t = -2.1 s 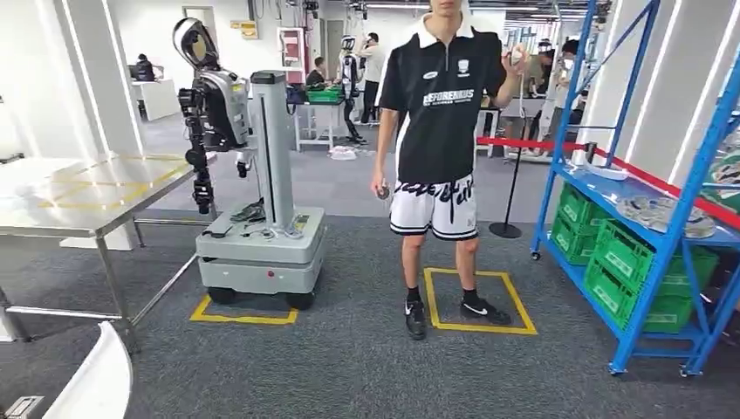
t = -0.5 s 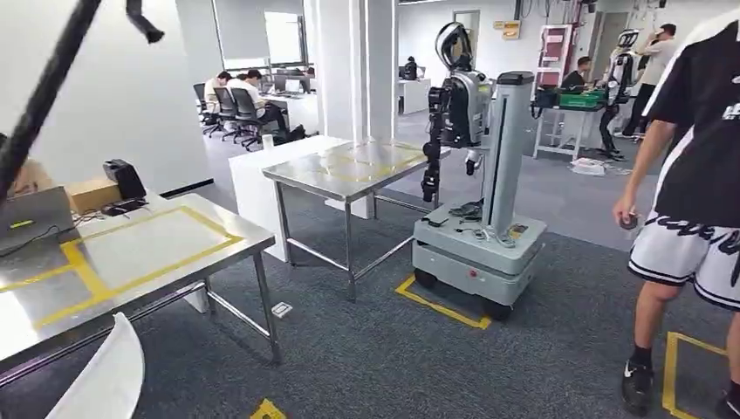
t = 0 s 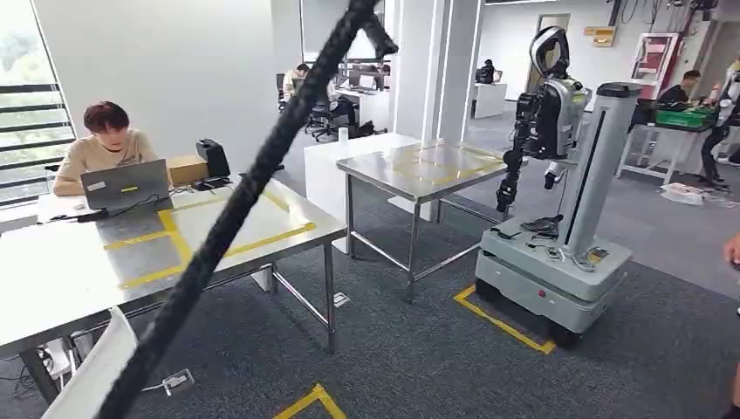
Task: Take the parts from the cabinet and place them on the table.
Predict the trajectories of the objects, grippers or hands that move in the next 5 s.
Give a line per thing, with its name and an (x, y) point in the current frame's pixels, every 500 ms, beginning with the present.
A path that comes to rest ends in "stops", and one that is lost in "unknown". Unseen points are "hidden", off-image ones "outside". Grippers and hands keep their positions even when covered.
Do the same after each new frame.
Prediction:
white curved plastic part: (102, 380) (102, 382) (99, 382) (103, 381) (102, 379) (101, 379) (96, 380) (74, 378) (64, 379) (86, 375) (98, 370)

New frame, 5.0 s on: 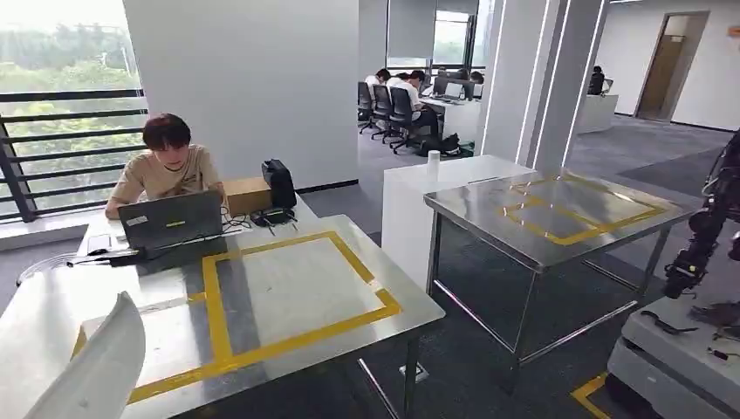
white curved plastic part: (98, 370) (112, 370) (117, 369) (123, 363) (164, 350) (156, 350) (155, 350) (161, 350) (160, 349) (147, 353) (126, 356)

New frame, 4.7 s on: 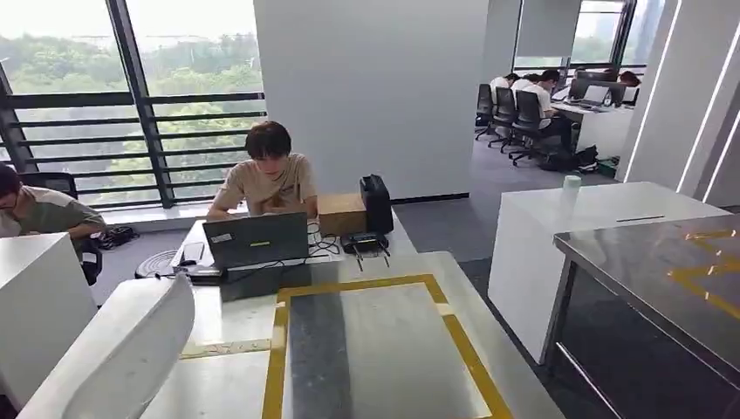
white curved plastic part: (139, 356) (118, 356) (155, 368) (203, 384) (292, 413) hidden hidden hidden (254, 417) (241, 414) (238, 401)

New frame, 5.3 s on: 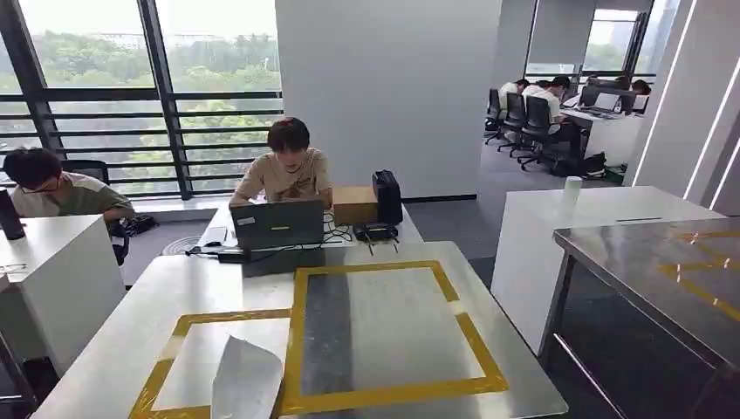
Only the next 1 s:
white curved plastic part: (246, 387) (245, 357) (272, 324)

